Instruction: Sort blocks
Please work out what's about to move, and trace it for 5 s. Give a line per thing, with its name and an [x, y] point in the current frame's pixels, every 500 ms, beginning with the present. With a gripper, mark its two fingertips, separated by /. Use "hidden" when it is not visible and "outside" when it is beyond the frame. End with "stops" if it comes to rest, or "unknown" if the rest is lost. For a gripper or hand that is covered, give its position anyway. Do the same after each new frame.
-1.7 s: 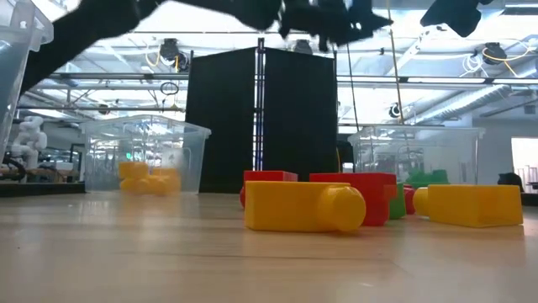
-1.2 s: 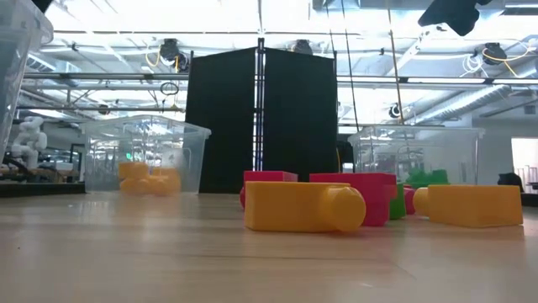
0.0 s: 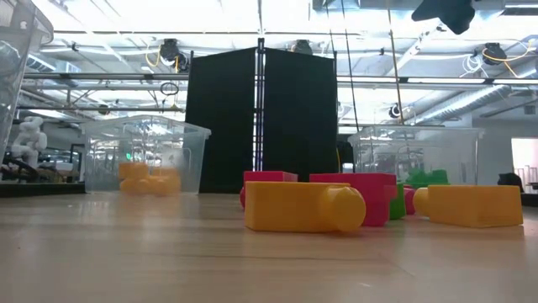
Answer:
robot's left gripper: outside outside outside outside outside outside [235, 11]/[235, 11] outside outside [306, 28]/[306, 28] [332, 67]/[332, 67]
robot's right gripper: [412, 20]/[412, 21] [411, 22]/[411, 22] [410, 22]/[410, 23] [409, 23]/[409, 24] [409, 24]/[409, 25] [399, 38]/[399, 39] [412, 68]/[410, 70] [441, 123]/[413, 136] [490, 128]/[469, 137] [525, 94]/[523, 95] [528, 35]/[514, 50]

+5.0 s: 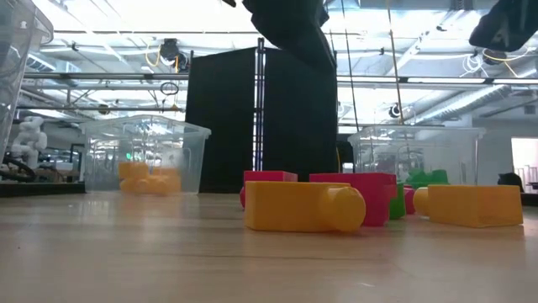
large red block: [353, 199] [353, 199] [353, 199] [353, 199] [353, 199] [354, 199] [349, 198] [349, 156] hidden hidden hidden
yellow block with round stud: [304, 207] [304, 207] [304, 207] [304, 207] [304, 207] [296, 189] [282, 202] [279, 207] stops
green block: [372, 201] [372, 201] [372, 201] [372, 201] [372, 201] [368, 201] [361, 200] [356, 200] stops
robot's left gripper: [332, 67]/[332, 67] [362, 59]/[362, 59] [375, 54]/[376, 52] [363, 74]/[363, 61] [382, 136]/[375, 137] [375, 184]/[368, 194] [359, 189]/[358, 190] [362, 151]/[362, 151] [291, 13]/[290, 11] outside outside
robot's right gripper: [528, 35]/[514, 50] [535, 27]/[507, 56] [535, 28]/[508, 56] [534, 28]/[507, 56] [528, 31]/[503, 57] [527, 31]/[503, 57] [527, 31]/[503, 57] [528, 31]/[502, 57] [516, 36]/[493, 60] [507, 35]/[486, 58] [505, 32]/[483, 56]

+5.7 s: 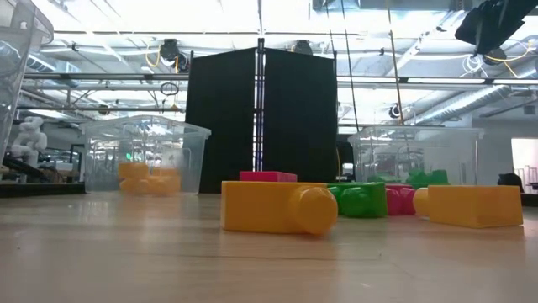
robot's right gripper: [503, 30]/[481, 54] outside outside outside outside outside outside outside outside outside outside

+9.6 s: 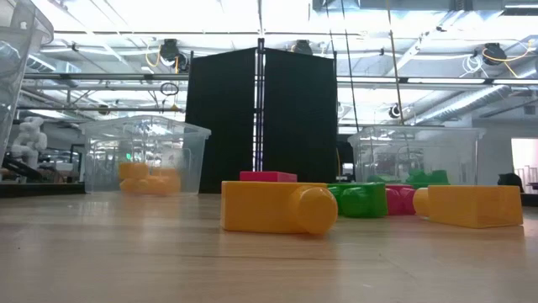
robot's left gripper: outside outside outside outside outside [320, 75]/[332, 71] [347, 134]/[348, 140] [354, 143]/[344, 150] [352, 163]/[338, 171] [352, 183]/[337, 191] [348, 187]/[347, 187]
robot's right gripper: outside outside outside [416, 11]/[398, 38] outside/[507, 99] outside outside outside outside outside outside/[529, 45]

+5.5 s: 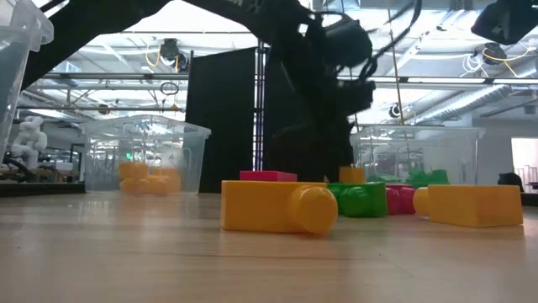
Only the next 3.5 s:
yellow block: [345, 179] [324, 126] [258, 82] [218, 42] [182, 75] [177, 129] [174, 174] [180, 183]
robot's left gripper: [348, 168]/[347, 168] [338, 114]/[338, 115] [257, 77]/[257, 77] [211, 40]/[212, 40] [174, 71]/[174, 71] [154, 92]/[156, 92] [150, 91]/[162, 95] [171, 92]/[186, 90]
robot's right gripper: outside/[514, 42] outside/[512, 40] outside/[511, 39] outside/[510, 38] [535, 11]/[503, 40] [531, 10]/[499, 38] stops

